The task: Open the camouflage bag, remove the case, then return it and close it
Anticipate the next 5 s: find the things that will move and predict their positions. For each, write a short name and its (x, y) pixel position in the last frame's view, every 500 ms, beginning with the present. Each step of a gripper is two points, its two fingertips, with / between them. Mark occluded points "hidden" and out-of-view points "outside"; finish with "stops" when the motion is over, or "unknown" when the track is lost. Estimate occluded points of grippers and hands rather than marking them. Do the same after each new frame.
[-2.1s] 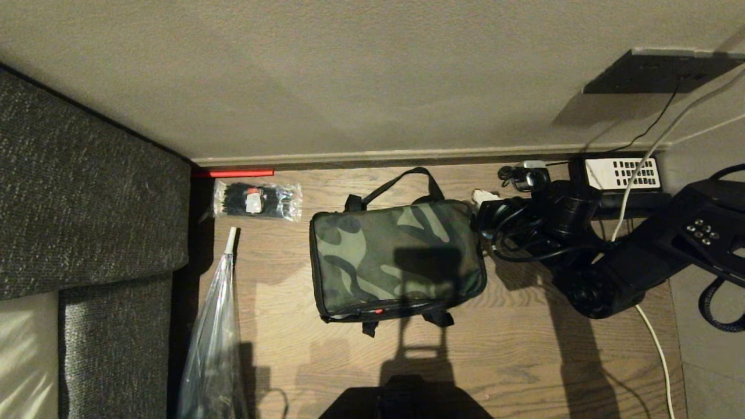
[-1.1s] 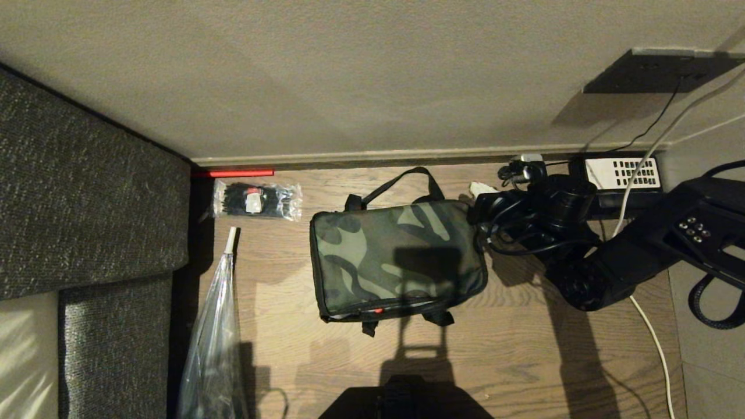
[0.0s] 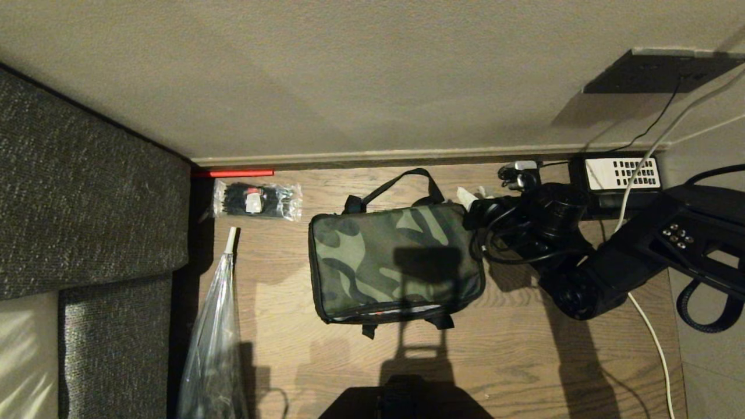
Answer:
robot's right gripper: (455, 194)/(474, 191) (452, 210)/(484, 208) (449, 240)/(484, 242) (441, 243)/(476, 251) (432, 253)/(469, 261) (427, 249)/(463, 261) (427, 241)/(463, 256) (431, 253)/(470, 258) (434, 263)/(473, 265) (430, 264)/(469, 270) (422, 269)/(461, 278)

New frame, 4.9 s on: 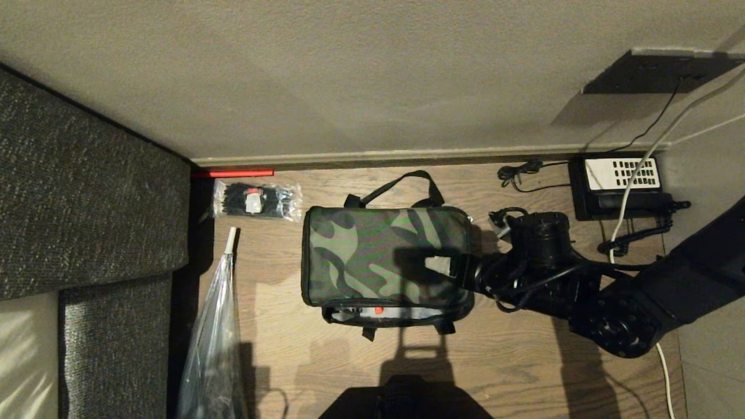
camouflage bag: (390, 264) (390, 263) (391, 263) (391, 261) (392, 258) (391, 236) (391, 223) stops
robot's right gripper: (422, 269)/(461, 277) (419, 252)/(456, 267) (421, 229)/(457, 252) (422, 193)/(452, 225) (428, 164)/(456, 200) (436, 129)/(459, 169) (443, 109)/(463, 150) (446, 136)/(466, 173) (476, 166)/(479, 191) (513, 251)/(513, 252) (663, 351)/(663, 350)

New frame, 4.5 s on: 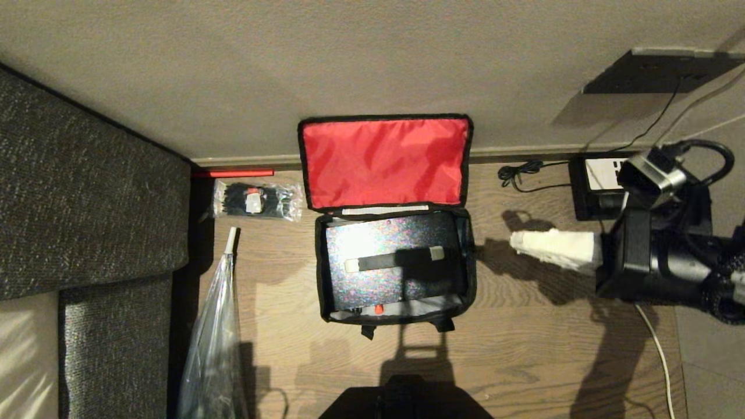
robot's right gripper: (510, 242)/(511, 243) (649, 341)/(649, 341) outside outside outside stops

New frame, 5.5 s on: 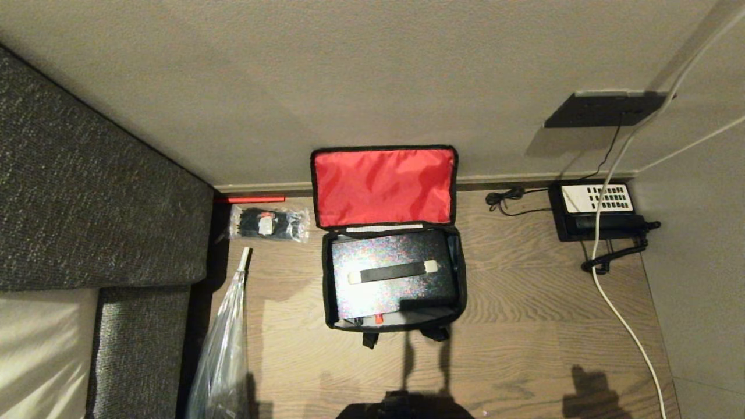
camouflage bag: (390, 239) (389, 224) (388, 211) stops
glittery black case with handle: (392, 275) (392, 259) (391, 245) stops
robot's right gripper: outside outside outside outside outside outside outside outside (716, 281)/(717, 281) (525, 213)/(526, 213) (438, 245)/(463, 242)

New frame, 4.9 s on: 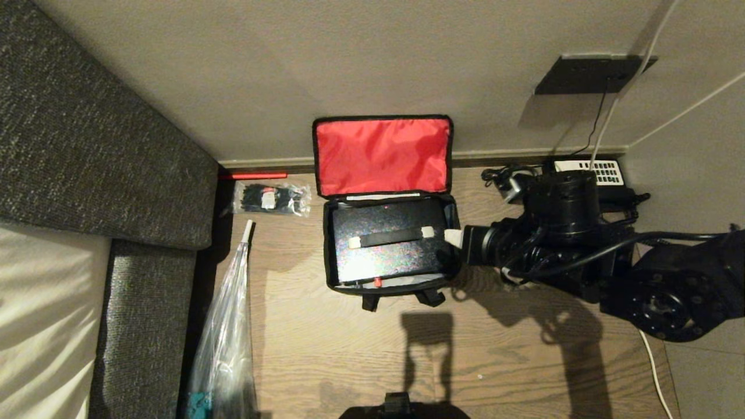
robot's right gripper: (443, 237)/(465, 236) (438, 284)/(475, 260) (428, 280)/(455, 240) (390, 246)/(403, 202) (410, 246)/(421, 206) (412, 253)/(422, 212) (402, 260)/(415, 220) (393, 256)/(403, 218) (396, 252)/(399, 216) (396, 241)/(394, 205) (393, 237)/(393, 203)

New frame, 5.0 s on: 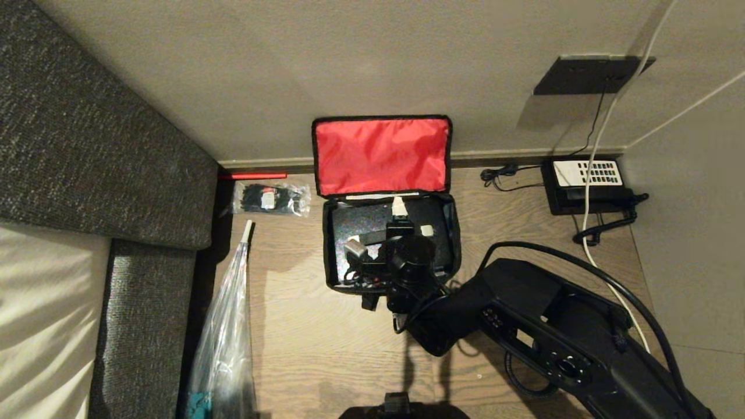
camouflage bag: (387, 206) (385, 204) (385, 200) (384, 195) stops
glittery black case with handle: (390, 240) (389, 236) (388, 231) (388, 225) (388, 222) (388, 220) (389, 220) (391, 219) (394, 219) (392, 217) (385, 214)
robot's right gripper: (393, 237)/(393, 203) (394, 232)/(395, 198) (396, 231)/(399, 198) (393, 219)/(399, 188) (396, 216)/(404, 186) (397, 216)/(406, 185) (399, 209)/(404, 194) (401, 202)/(402, 199) (403, 201)/(404, 199) (390, 189)/(391, 186) (382, 186)/(383, 183)

